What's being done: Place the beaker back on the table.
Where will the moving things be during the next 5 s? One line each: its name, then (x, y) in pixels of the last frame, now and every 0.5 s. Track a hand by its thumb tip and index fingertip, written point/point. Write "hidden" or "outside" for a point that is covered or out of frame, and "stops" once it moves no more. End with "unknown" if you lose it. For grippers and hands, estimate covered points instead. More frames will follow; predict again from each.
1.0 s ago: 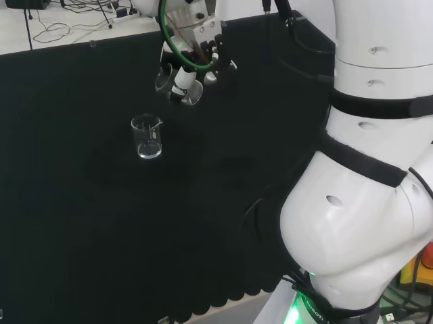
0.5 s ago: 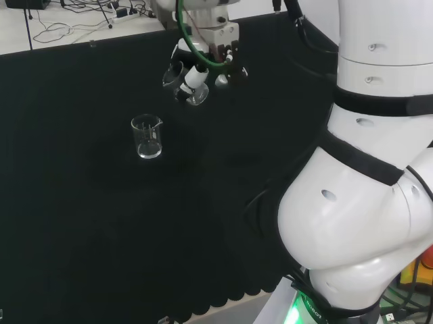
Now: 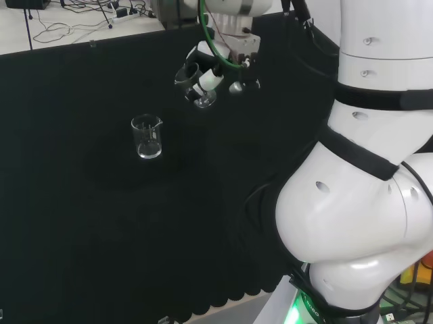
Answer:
clear glass beaker: (196, 86) (202, 97) (203, 101) (200, 105) (200, 110) (194, 113) (195, 114) (200, 112) (205, 110) (205, 108) (207, 107)
five-fingered robot hand: (189, 97)/(187, 65) (196, 105)/(194, 74) (198, 109)/(198, 79) (194, 112)/(195, 84) (194, 117)/(195, 90) (188, 121)/(190, 93) (189, 122)/(190, 94) (195, 121)/(194, 93) (199, 120)/(197, 91) (202, 118)/(199, 89) (203, 118)/(199, 88)

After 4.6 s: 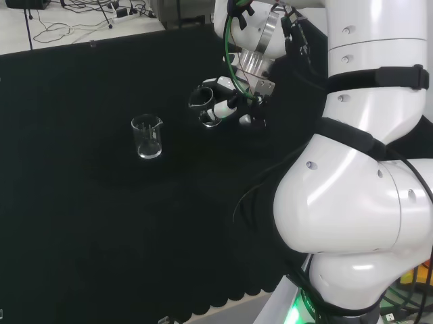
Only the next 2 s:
five-fingered robot hand: (202, 118)/(199, 89) (203, 117)/(199, 88) (205, 116)/(202, 85) (212, 109)/(211, 79) (216, 103)/(216, 70)

